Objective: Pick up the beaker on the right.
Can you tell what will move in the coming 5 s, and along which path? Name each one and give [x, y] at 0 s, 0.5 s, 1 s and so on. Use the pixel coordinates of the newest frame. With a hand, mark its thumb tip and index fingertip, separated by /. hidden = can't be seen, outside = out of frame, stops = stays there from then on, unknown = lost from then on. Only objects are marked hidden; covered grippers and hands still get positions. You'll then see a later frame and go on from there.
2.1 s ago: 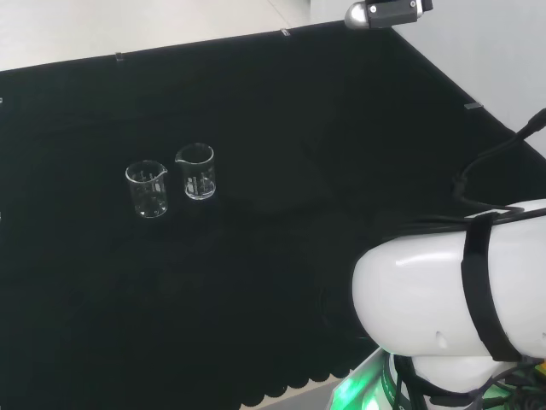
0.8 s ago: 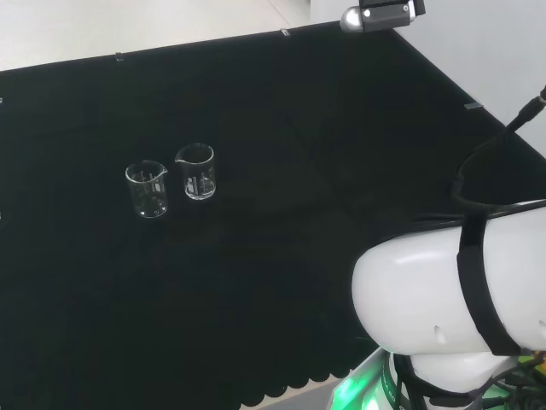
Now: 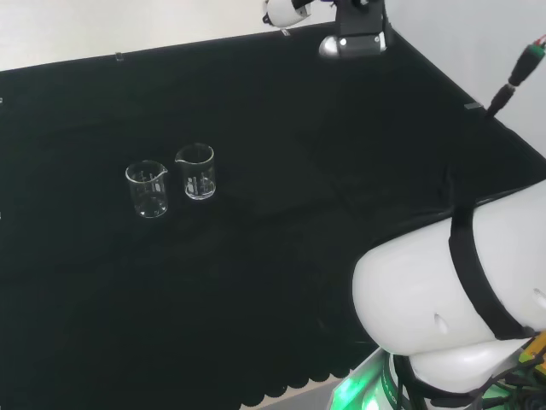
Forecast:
black and white robot hand: [265, 7]/[275, 0] [251, 28]/[261, 2] [240, 46]/[249, 23] [237, 58]/[247, 36] [238, 71]/[243, 50] [235, 92]/[237, 70] [231, 107]/[230, 83] [228, 122]/[223, 95] [228, 131]/[219, 104] [231, 138]/[217, 111] [233, 144]/[219, 117]

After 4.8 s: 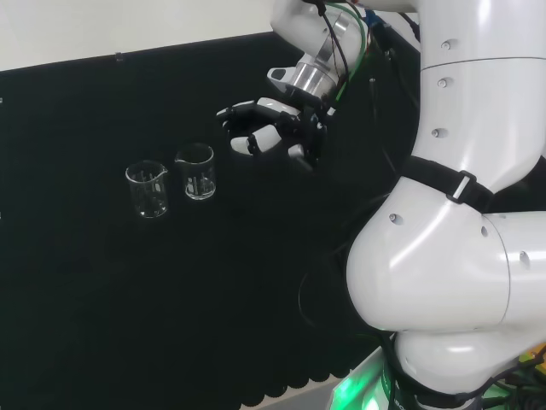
black and white robot hand: [233, 143]/[218, 117] [234, 145]/[220, 118] [236, 148]/[222, 118] [234, 153]/[221, 122] [224, 162]/[211, 131] [216, 169]/[202, 137] [215, 171]/[201, 139] [215, 171]/[200, 140] [208, 172]/[193, 140] [199, 174]/[183, 142] [197, 176]/[180, 145]

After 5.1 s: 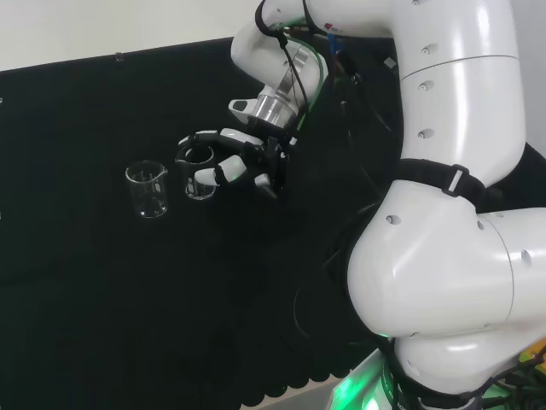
black and white robot hand: [196, 176]/[180, 146] [195, 178]/[178, 149] [198, 177]/[182, 149] [199, 177]/[182, 150] [192, 179]/[176, 152] [185, 180]/[171, 156] [186, 182]/[176, 160] [192, 183]/[184, 161] [192, 182]/[187, 159] [189, 180]/[187, 155] [185, 178]/[186, 152]

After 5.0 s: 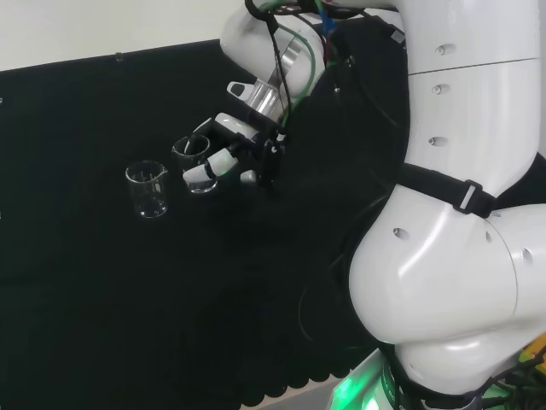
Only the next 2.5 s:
clear glass beaker: [196, 164] [205, 157] [212, 152] [214, 150] [212, 150] [209, 150]
black and white robot hand: [185, 178]/[186, 152] [195, 171]/[195, 145] [202, 166]/[202, 140] [206, 164]/[204, 139] [203, 165]/[200, 140] [200, 166]/[196, 141]

